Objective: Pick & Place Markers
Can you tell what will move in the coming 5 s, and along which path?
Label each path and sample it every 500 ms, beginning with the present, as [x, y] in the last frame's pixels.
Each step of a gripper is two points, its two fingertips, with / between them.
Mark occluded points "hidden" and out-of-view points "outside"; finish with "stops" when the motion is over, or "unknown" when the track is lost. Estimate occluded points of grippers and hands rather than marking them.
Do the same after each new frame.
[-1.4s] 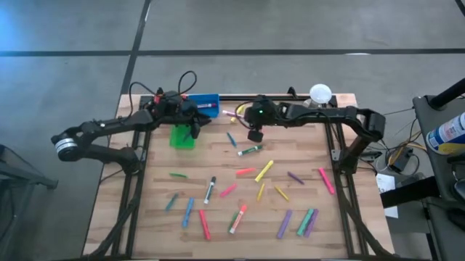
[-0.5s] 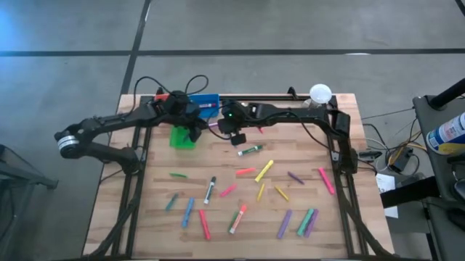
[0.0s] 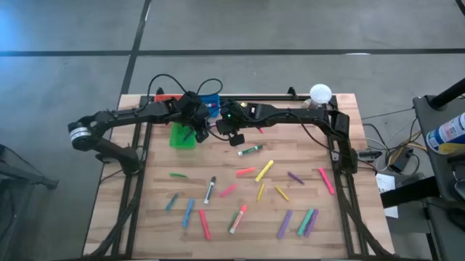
white marker with purple cap: [212, 125] [211, 122] [210, 119] [206, 109] hidden [201, 106] [201, 107] [202, 107] [203, 108] [203, 108] hidden
robot's left gripper: [209, 124]/[211, 127] [212, 127]/[213, 131] [211, 129]/[212, 131] [203, 107]/[204, 109] [200, 99]/[201, 101] [204, 93]/[205, 95] [206, 103]/[207, 105] [206, 104]/[207, 107] [206, 104]/[208, 107] [205, 106]/[206, 110] [218, 108]/[218, 109]
robot's right gripper: [221, 125]/[221, 122] [219, 128]/[218, 126] [217, 129]/[216, 125] [230, 123]/[230, 117] [248, 118]/[248, 118] [258, 121]/[258, 121] stops

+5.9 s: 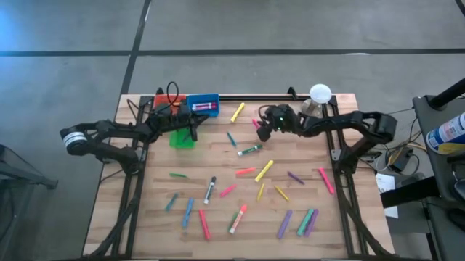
pink highlighter: [257, 126] [257, 126] [251, 125] [238, 123] [231, 118] [232, 122] [234, 125] [233, 126] [233, 147] [238, 152] [238, 152]
robot's left gripper: [209, 115]/[209, 115] [209, 116]/[209, 116] [209, 116]/[209, 116] [213, 117]/[213, 117] [221, 117]/[221, 121] [229, 115]/[230, 120] [236, 121]/[236, 126] [236, 125]/[236, 128] [232, 126]/[232, 128] [224, 127]/[224, 127] [223, 128]/[224, 131]
robot's right gripper: [257, 122]/[260, 118] [259, 130]/[263, 127] [260, 130]/[260, 130] [240, 125]/[240, 124] [234, 122]/[234, 121] [234, 126]/[234, 125] [234, 127]/[234, 126] [233, 129]/[233, 128] [233, 131]/[233, 131] [242, 140]/[243, 136] [242, 145]/[242, 138]

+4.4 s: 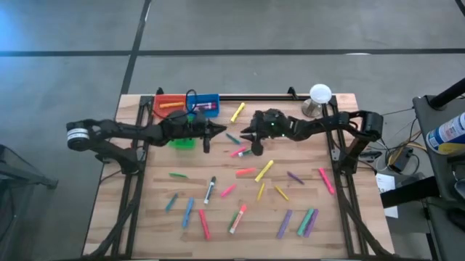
teal crayon: [233, 138] [233, 139] [231, 141] [228, 143] [226, 144] [224, 145] [219, 144] [205, 139] [185, 136] hidden hidden
robot's left gripper: [226, 127]/[226, 127] [224, 128]/[224, 130] [222, 127]/[223, 131] [220, 133]/[221, 136] [221, 139]/[222, 142] [217, 143]/[218, 146] [216, 145]/[217, 147] [196, 132]/[197, 133] [182, 131]/[185, 132] [192, 122]/[195, 124] [208, 121]/[208, 121]
robot's right gripper: [240, 137]/[241, 134] [244, 145]/[244, 138] [236, 145]/[237, 141] [235, 144]/[235, 143] [227, 146]/[227, 144] [224, 146]/[224, 145] [224, 148]/[224, 145] [231, 146]/[231, 141] [234, 144]/[234, 141] [241, 128]/[242, 125] [257, 137]/[259, 134]

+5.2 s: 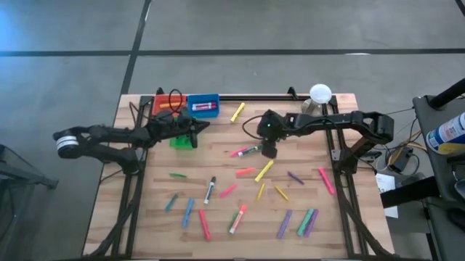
yellow highlighter: [264, 171] [264, 171] [262, 170] [260, 167] [258, 165] [251, 159] [239, 157] [235, 162] [237, 157] stops
robot's left gripper: [210, 123]/[210, 123] [212, 125]/[212, 125] [212, 126]/[212, 126] [215, 129]/[216, 131] [227, 142]/[227, 146] [228, 150]/[229, 153] [230, 155]/[231, 158] [230, 157]/[231, 161] [228, 157]/[229, 161] [225, 148]/[225, 149] [226, 148]/[227, 152]
robot's right gripper: [260, 143]/[261, 137] [263, 157]/[262, 150] [269, 167]/[267, 161] [268, 165]/[266, 161] [267, 165]/[267, 162] [260, 156]/[260, 154] [247, 154]/[246, 152] [241, 158]/[240, 156] [249, 163]/[249, 159] stops

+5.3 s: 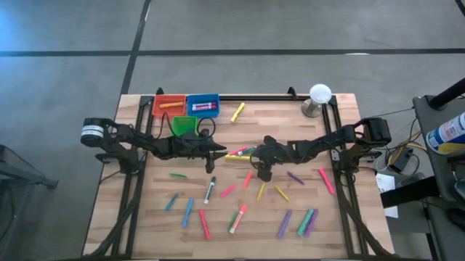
yellow highlighter: [238, 157] [238, 157] [238, 157] [238, 157] [232, 163] [224, 160] [215, 150] [190, 117] [173, 111] stops
robot's left gripper: [227, 149]/[228, 153] [226, 150]/[227, 155] [225, 150]/[226, 155] [224, 152]/[225, 156] [224, 157]/[225, 162] [223, 161]/[223, 165] [214, 148]/[215, 151] [188, 111]/[189, 114] [169, 103]/[169, 105] [166, 103]/[168, 109] [167, 96]/[169, 100]
robot's right gripper: [251, 163]/[252, 156] [250, 162]/[251, 155] [248, 163]/[249, 157] [246, 162]/[247, 160] [238, 163]/[238, 161] [227, 162]/[227, 159] [232, 161]/[232, 154] [252, 158]/[253, 156] [257, 156]/[257, 156] stops

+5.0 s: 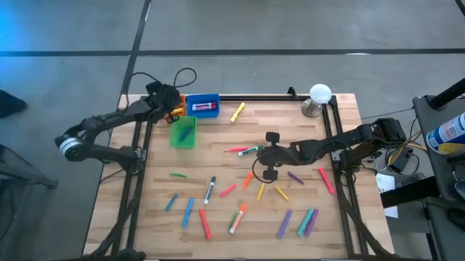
pink highlighter: [238, 149] [238, 149] [238, 149] [238, 149] [238, 149] [238, 149] [238, 145] [237, 138] stops
white marker with green cap: [250, 151] [250, 151] [250, 151] [250, 151] [250, 151] [250, 151] [249, 151] [249, 151] [243, 150] [234, 150] [230, 150]
robot's left gripper: [167, 96]/[169, 100] [197, 110]/[197, 111] [199, 131]/[199, 131] [199, 132]/[199, 132] [199, 133]/[199, 133] [200, 134]/[200, 134] [201, 135]/[201, 137] [211, 141]/[212, 145] [220, 152]/[221, 156] [227, 151]/[228, 155] [227, 150]/[228, 153]
robot's right gripper: [256, 155]/[256, 155] [254, 154]/[254, 154] [253, 156]/[254, 153] [255, 159]/[256, 153] [256, 154]/[257, 145] [259, 151]/[260, 144] [260, 150]/[260, 148] [262, 152]/[262, 150] [253, 149]/[253, 147] [242, 147]/[242, 145] [237, 149]/[236, 147]

